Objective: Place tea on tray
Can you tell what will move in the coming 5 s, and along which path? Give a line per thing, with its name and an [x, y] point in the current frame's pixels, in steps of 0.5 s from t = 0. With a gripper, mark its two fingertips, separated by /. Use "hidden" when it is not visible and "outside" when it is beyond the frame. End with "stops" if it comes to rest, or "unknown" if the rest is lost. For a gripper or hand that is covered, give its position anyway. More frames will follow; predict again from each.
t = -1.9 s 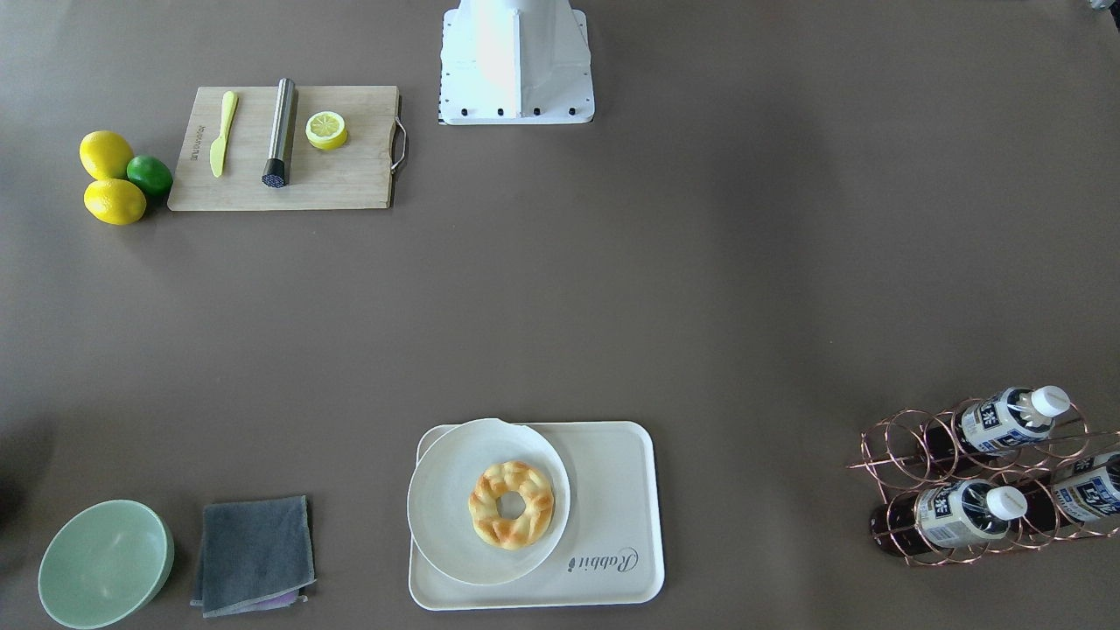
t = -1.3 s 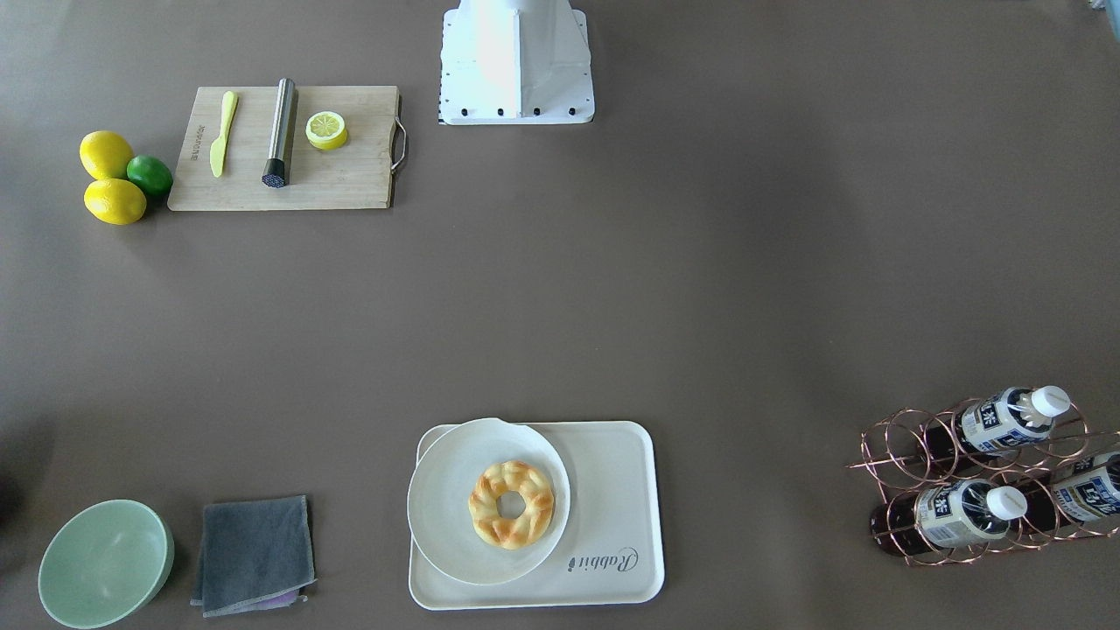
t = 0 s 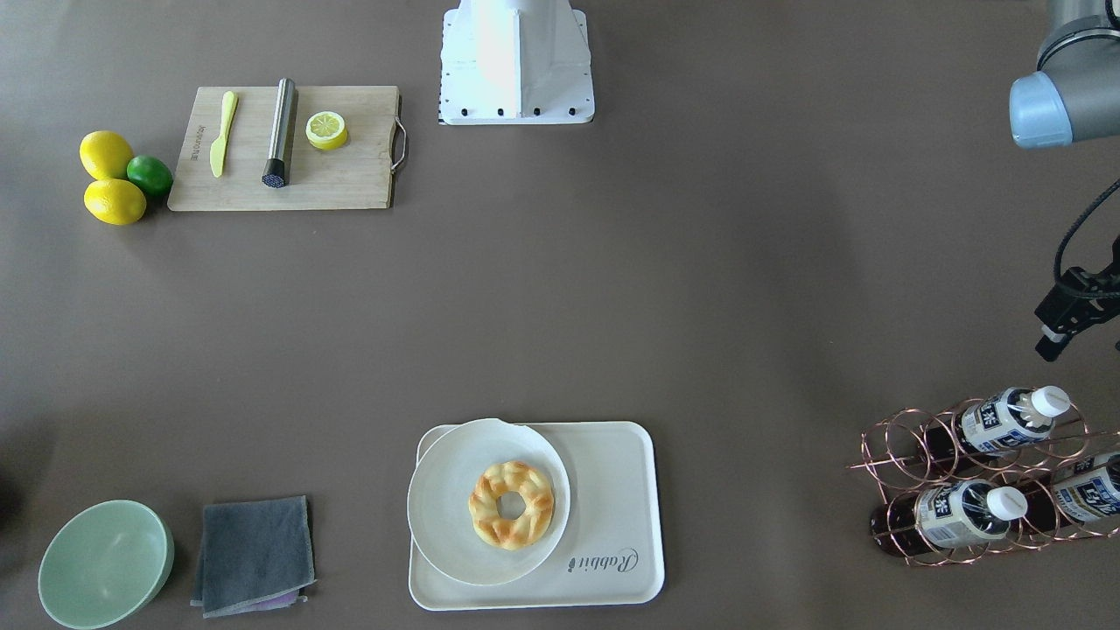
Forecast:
dark tea bottle with white cap: [987, 425] [987, 426] [987, 428] [989, 428] [1034, 410] [911, 334] [786, 276] [670, 253] [573, 234] [550, 231] [533, 229]
right gripper: [1045, 357]/[1118, 364] [1038, 375]/[1103, 378] [1032, 392]/[1086, 391] [1028, 408]/[1071, 403] [1098, 377]/[1118, 374] [958, 293]/[990, 289] [815, 228]/[854, 225] [684, 206]/[719, 204] [572, 187]/[605, 187] [543, 185]/[574, 185] [517, 183]/[560, 181]

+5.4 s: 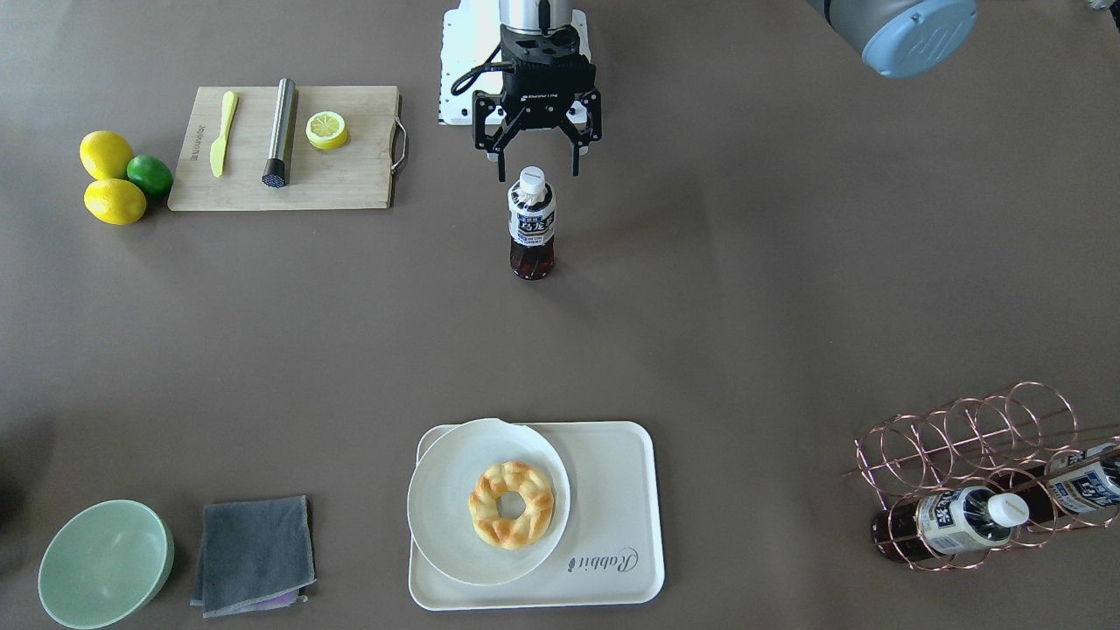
dark tea bottle with white cap: [532, 229] [532, 229] [532, 229] [532, 229] [532, 229] [532, 229] [555, 267] [592, 328] [622, 389] [628, 449] [625, 478]
left gripper: outside outside [175, 285]/[263, 257] [270, 252]/[355, 227] [436, 195]/[514, 175] [496, 187]/[568, 174] [529, 231]/[591, 223] [576, 293]/[624, 289] [615, 355]/[652, 355] [621, 418]/[659, 418] [616, 435]/[666, 434]
right gripper: [502, 180]/[576, 175] [572, 192]/[649, 189] [641, 203]/[723, 204] [735, 230]/[820, 236] [847, 268]/[933, 282] [900, 281]/[983, 298] [940, 273]/[1022, 293] [988, 260]/[1072, 282] [1027, 248]/[1111, 273] outside outside

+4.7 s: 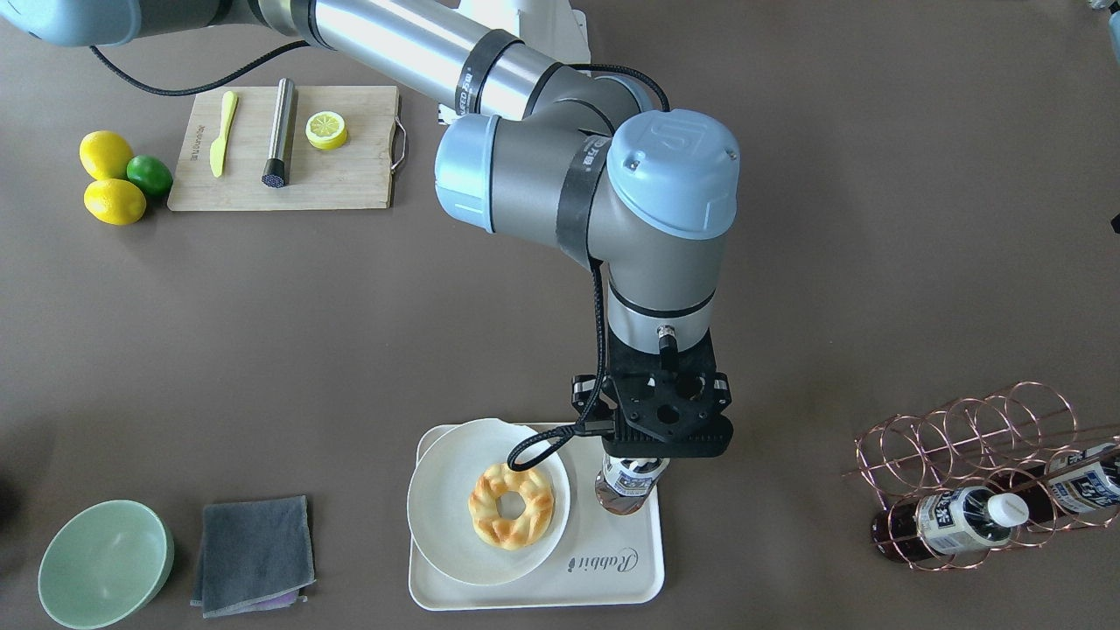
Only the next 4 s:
dark tea bottle with white cap: [630, 474] [621, 481] [611, 488] [602, 495] stops
left gripper: [623, 445]/[661, 445] [611, 428]/[669, 427] [599, 411]/[676, 409] [582, 394]/[677, 390] [443, 350]/[541, 346] [46, 315]/[69, 299] outside outside outside

